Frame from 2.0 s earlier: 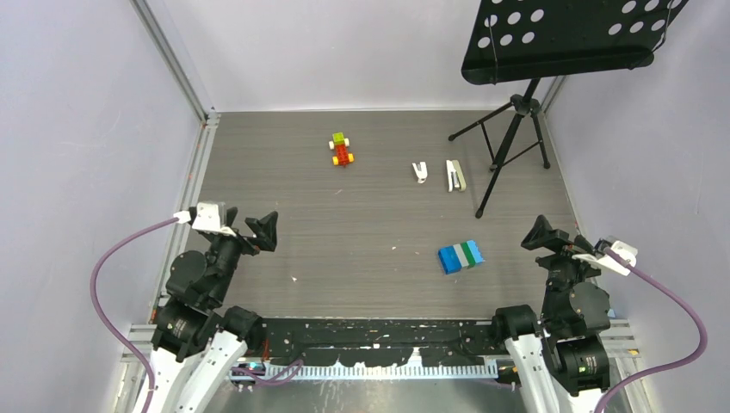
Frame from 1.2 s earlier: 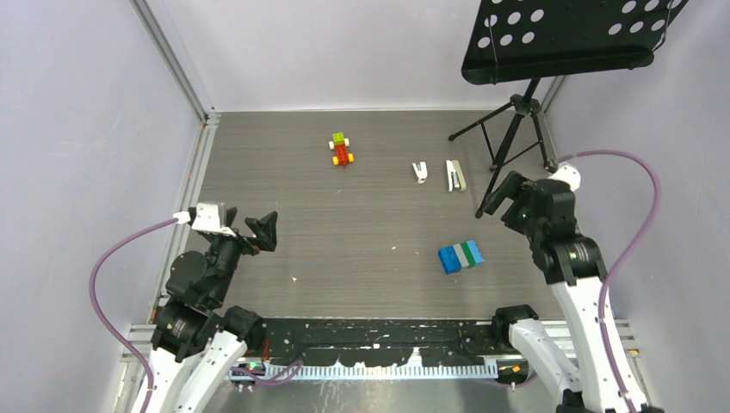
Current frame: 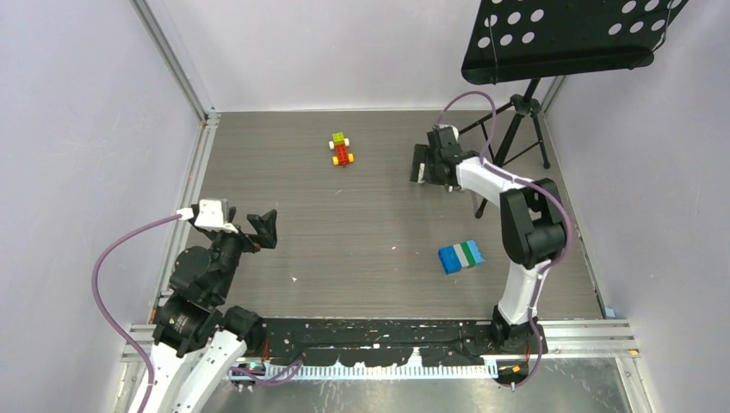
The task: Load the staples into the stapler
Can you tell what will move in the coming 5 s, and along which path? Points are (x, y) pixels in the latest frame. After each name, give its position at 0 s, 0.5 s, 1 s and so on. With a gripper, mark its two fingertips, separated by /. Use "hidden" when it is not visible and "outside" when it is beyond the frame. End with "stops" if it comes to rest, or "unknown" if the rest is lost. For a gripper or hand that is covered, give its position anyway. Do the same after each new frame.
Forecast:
small white stapler: (420, 172) hidden hidden hidden hidden (364, 234) (363, 232) (362, 232) (360, 232) (361, 239) (370, 256)
robot's left gripper: (235, 207)/(274, 209) (238, 206)/(276, 209) (239, 206)/(278, 209) (257, 209)/(293, 212) (307, 237)/(332, 229) (332, 230)/(348, 219) (346, 229)/(356, 224) (352, 231)/(360, 227) (353, 227)/(358, 226) (352, 232)/(357, 236) (366, 248)/(368, 255)
robot's right gripper: (415, 178)/(441, 181) (410, 175)/(432, 176) (407, 183)/(417, 183) (395, 220)/(405, 217) (381, 242)/(391, 237) (365, 248)/(374, 241) (359, 247)/(368, 241) (358, 244)/(368, 238) (356, 245)/(371, 235) (366, 259)/(381, 242) (382, 273)/(393, 246)

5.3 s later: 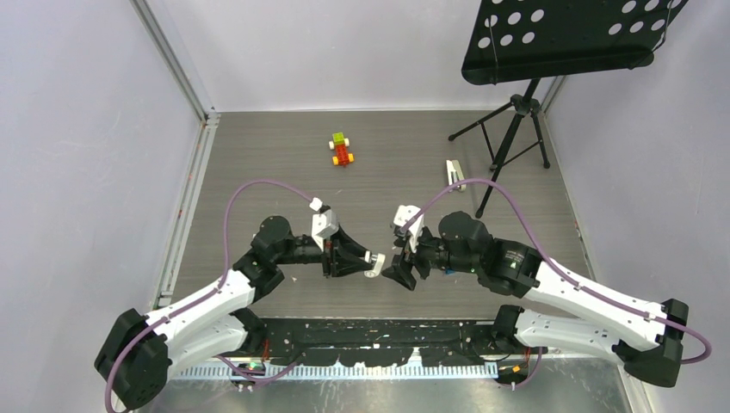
small white stapler: (374, 265) (376, 261) (378, 256) (376, 248) (371, 237) (371, 225) (370, 218) (369, 228) (368, 239) stops
robot's left gripper: (370, 255)/(371, 263) (375, 252)/(375, 261) (380, 247)/(381, 256) (377, 241)/(377, 250) (363, 222)/(364, 230) (353, 213)/(355, 218) (339, 209)/(340, 210) (325, 189)/(342, 222) (355, 222)/(352, 264) (365, 231)/(363, 263) (367, 240)/(366, 256)
robot's right gripper: (383, 271)/(393, 244) (382, 262)/(389, 243) (379, 260)/(383, 248) (379, 255)/(381, 245) (379, 241)/(381, 233) (384, 233)/(388, 226) (384, 226)/(388, 219) (384, 236)/(387, 229) (382, 244)/(384, 236) stops

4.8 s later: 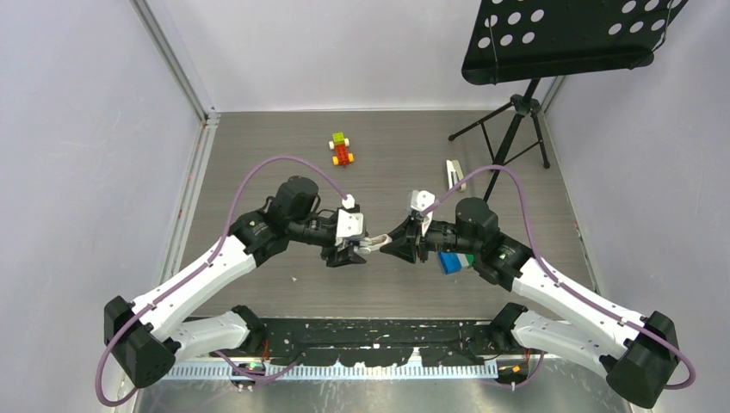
small white stapler: (367, 244) (367, 245) (366, 240) (355, 212) hidden hidden hidden hidden (332, 203) stops
robot's left gripper: (367, 237)/(366, 261) (368, 244)/(367, 254) (366, 239)/(367, 249) (342, 212)/(349, 217) (335, 202)/(343, 202) (329, 196)/(337, 193) (326, 204)/(333, 201) (311, 208)/(340, 196) (297, 202)/(332, 198) (285, 199)/(322, 205) (283, 208)/(318, 221)
robot's right gripper: (381, 247)/(382, 239) (380, 248)/(382, 240) (380, 248)/(385, 230) (396, 217)/(422, 202) (414, 217)/(444, 210) (416, 220)/(446, 214) (417, 222)/(446, 215) (417, 225)/(447, 218) (420, 208)/(451, 205) (435, 192)/(454, 192) (439, 185)/(451, 185)

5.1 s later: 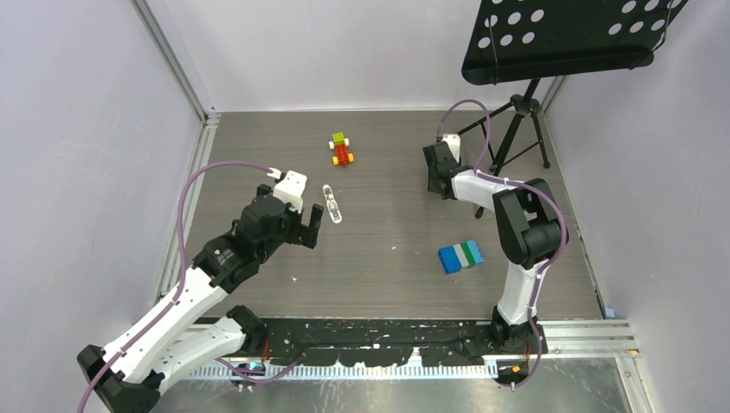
olive and white stapler: hidden hidden (389, 204) (385, 216) (380, 234) (385, 236) stops
robot's left gripper: (283, 208)/(318, 222) (282, 208)/(317, 222) (275, 208)/(310, 220) (261, 208)/(299, 217) (250, 207)/(289, 213) (249, 207)/(288, 212) (252, 208)/(291, 213) (284, 215)/(319, 218) (331, 232)/(361, 231) (363, 239)/(386, 238) (370, 243)/(385, 243)
robot's right gripper: (439, 184)/(451, 185) (443, 186)/(444, 186) (413, 205)/(414, 205) (394, 238)/(395, 237) (387, 256)/(389, 252) (383, 266)/(386, 257) (374, 280)/(384, 265) (390, 257)/(410, 246) (406, 233)/(437, 232) stops

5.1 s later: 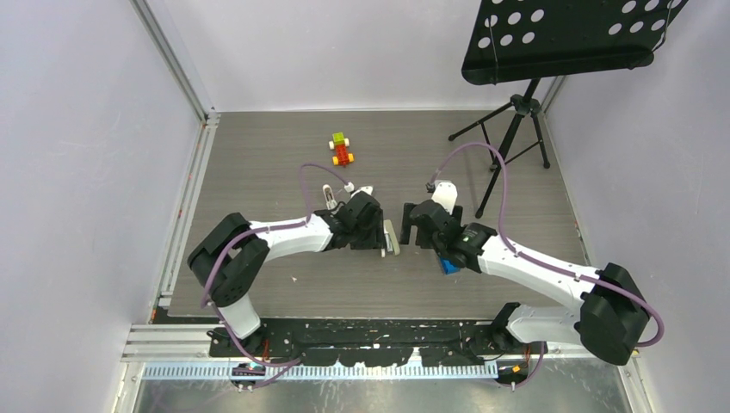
robot's left gripper: (372, 244)/(385, 243) (380, 242)/(382, 242) (374, 246)/(376, 246) (374, 246)/(376, 245) (373, 243)/(374, 243) (373, 238)/(375, 238) (373, 248)/(375, 248) (379, 258)/(381, 258) (385, 271)/(386, 271) (370, 256)/(385, 265) (348, 240)/(375, 247)
robot's right gripper: (405, 231)/(437, 232) (396, 236)/(427, 236) (391, 240)/(419, 241) (381, 246)/(401, 249) (381, 247)/(389, 249) (387, 243)/(395, 244) (402, 231)/(410, 233) (407, 216)/(415, 218) (406, 213)/(414, 215) (403, 211)/(411, 213) (396, 206)/(406, 205)

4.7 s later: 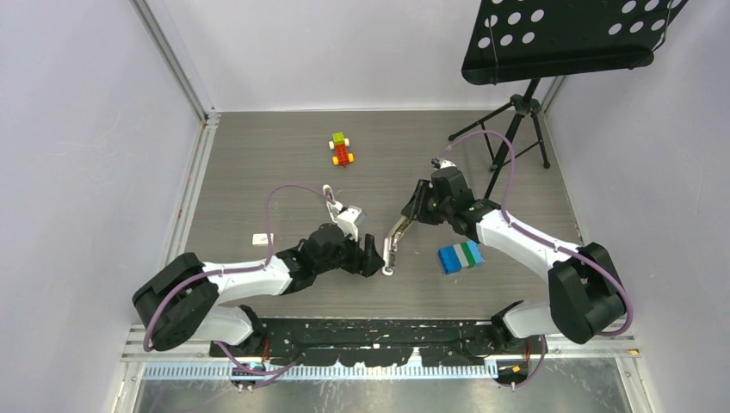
olive and white stapler: (395, 240) (389, 236) (386, 234) (386, 234) (386, 234) (386, 234) (384, 232) (361, 207) (351, 190) stops
robot's left gripper: (365, 252)/(384, 260) (324, 220)/(354, 224) (264, 206)/(302, 210) (253, 212)/(291, 217) (242, 215)/(282, 219) (238, 216)/(278, 218) stops
robot's right gripper: (404, 213)/(412, 214) (387, 205)/(396, 204) (376, 209)/(385, 205) (378, 215)/(398, 207) (386, 238)/(405, 232) (382, 242)/(396, 238) (386, 244)/(393, 242) (355, 214)/(361, 211) (351, 201)/(357, 199) (348, 202)/(355, 200) (347, 206)/(364, 199)

